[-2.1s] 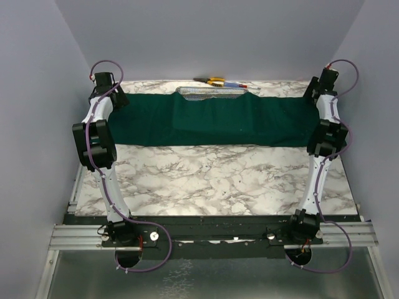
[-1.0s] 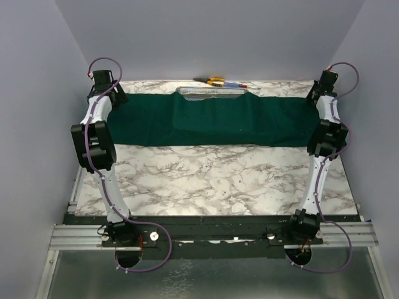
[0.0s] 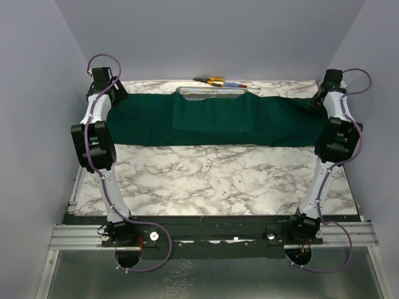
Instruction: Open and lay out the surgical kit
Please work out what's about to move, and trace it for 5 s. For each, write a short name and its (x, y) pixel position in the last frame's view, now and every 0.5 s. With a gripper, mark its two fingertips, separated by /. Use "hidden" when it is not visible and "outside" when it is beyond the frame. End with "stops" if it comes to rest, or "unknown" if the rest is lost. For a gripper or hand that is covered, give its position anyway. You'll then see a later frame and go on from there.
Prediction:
dark green surgical drape: (214, 120) (214, 120) (215, 121) (218, 123) (220, 126) (222, 127) (222, 127) (222, 127) (222, 128) (225, 131) (225, 131)
robot's left gripper: (110, 105)/(124, 97) (112, 104)/(126, 96) (111, 106)/(124, 96) (115, 110)/(131, 99) (137, 106)/(150, 97) (133, 104)/(147, 95) (131, 102)/(145, 94) (135, 98)/(148, 88) (146, 100)/(157, 91) (152, 98)/(164, 89) (150, 101)/(163, 94)
robot's right gripper: (312, 109)/(312, 109) (307, 132)/(307, 132) (312, 139)/(312, 139) (304, 170)/(304, 170) (298, 180)/(300, 183) (293, 166)/(297, 176) (289, 176)/(291, 182) (290, 183)/(290, 183) (293, 189)/(293, 189) (290, 200)/(290, 200) (291, 199)/(291, 199)

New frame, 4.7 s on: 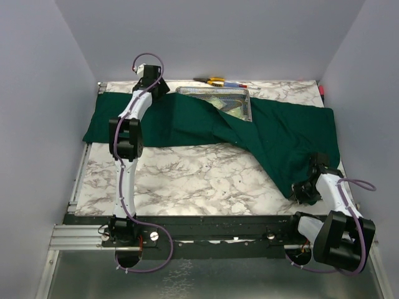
robot's left gripper: (151, 98)/(163, 90) (151, 102)/(162, 95) (156, 99)/(156, 99) (147, 100)/(147, 100) (131, 132)/(131, 132) (115, 150)/(125, 139) (108, 149)/(114, 140) (101, 140)/(104, 136) (102, 139)/(104, 136) (104, 139)/(106, 136) (106, 138)/(107, 137)

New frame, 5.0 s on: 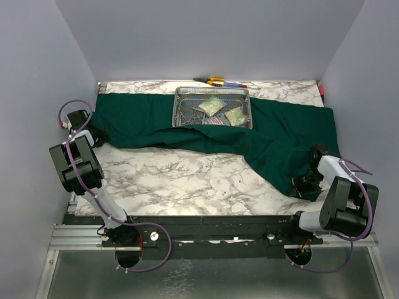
dark green surgical drape: (222, 134) (222, 134) (222, 134) (222, 134) (222, 134) (222, 135) (219, 140) (217, 145) (216, 149) (215, 152) (215, 154)
robot's left gripper: (106, 138)/(107, 137) (105, 142)/(106, 139) (106, 137)/(106, 136) (107, 135)/(108, 134) (107, 137)/(107, 137) (96, 137)/(96, 137) (99, 168)/(99, 168) (94, 188)/(94, 188) (91, 202)/(91, 202) (90, 212)/(91, 200) (86, 208)/(90, 191)
robot's right gripper: (290, 197)/(290, 197) (290, 197)/(290, 197) (290, 197)/(290, 197) (290, 198)/(290, 198) (290, 197)/(290, 197) (295, 194)/(295, 194) (319, 189)/(319, 189) (329, 201)/(329, 201) (339, 209)/(339, 209) (348, 213)/(348, 213) (344, 204)/(346, 214)

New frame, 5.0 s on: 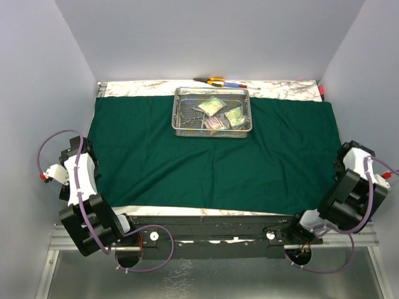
robot's left gripper: (86, 207)/(90, 191) (92, 177)/(102, 161) (119, 155)/(132, 145) (123, 155)/(137, 148) (121, 152)/(134, 145) (117, 149)/(130, 142) (111, 154)/(124, 147) (106, 146)/(119, 139) (108, 115)/(121, 107) (114, 112)/(126, 105) (116, 115)/(128, 109)
robot's right gripper: (343, 202)/(345, 213) (300, 172)/(304, 179) (236, 173)/(243, 175) (224, 197)/(232, 196) (230, 204)/(237, 203) (227, 201)/(236, 199) (234, 204)/(241, 203) (225, 176)/(234, 175) (269, 115)/(282, 120) (298, 109)/(311, 117) (295, 109)/(308, 116)

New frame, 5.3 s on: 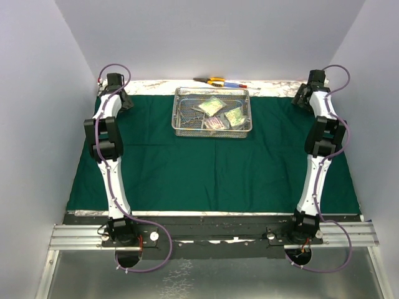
robot's left gripper: (114, 116)/(126, 109) (109, 114)/(120, 107) (102, 111)/(114, 104) (108, 97)/(124, 90) (108, 119)/(125, 110) (107, 132)/(122, 125) (103, 138)/(118, 132) (99, 139)/(114, 133) (114, 102)/(129, 95) (127, 114)/(141, 107) (121, 114)/(134, 107)
robot's right gripper: (296, 107)/(308, 113) (298, 105)/(309, 111) (302, 96)/(315, 103) (315, 73)/(329, 82) (279, 122)/(293, 128) (272, 138)/(285, 144) (268, 140)/(280, 145) (266, 140)/(277, 145) (278, 112)/(292, 119) (275, 118)/(290, 125) (270, 122)/(284, 129)

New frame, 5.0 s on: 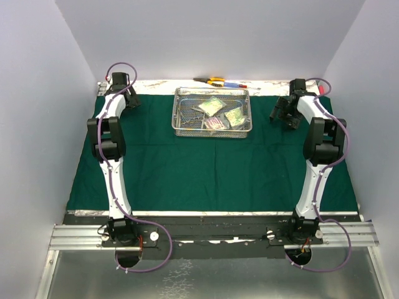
robot's left gripper: (121, 114)/(135, 107) (112, 113)/(125, 105) (108, 113)/(121, 105) (108, 113)/(121, 105) (107, 113)/(120, 105) (107, 112)/(120, 104) (106, 111)/(121, 103) (106, 111)/(121, 103) (107, 110)/(121, 102) (108, 107)/(122, 98) (112, 105)/(127, 96)
robot's right gripper: (270, 122)/(284, 129) (264, 120)/(276, 127) (269, 123)/(283, 130) (289, 132)/(300, 139) (295, 148)/(304, 155) (302, 144)/(312, 152) (309, 110)/(319, 116) (306, 102)/(316, 106) (309, 105)/(318, 109) (308, 104)/(321, 111) (313, 97)/(327, 106)

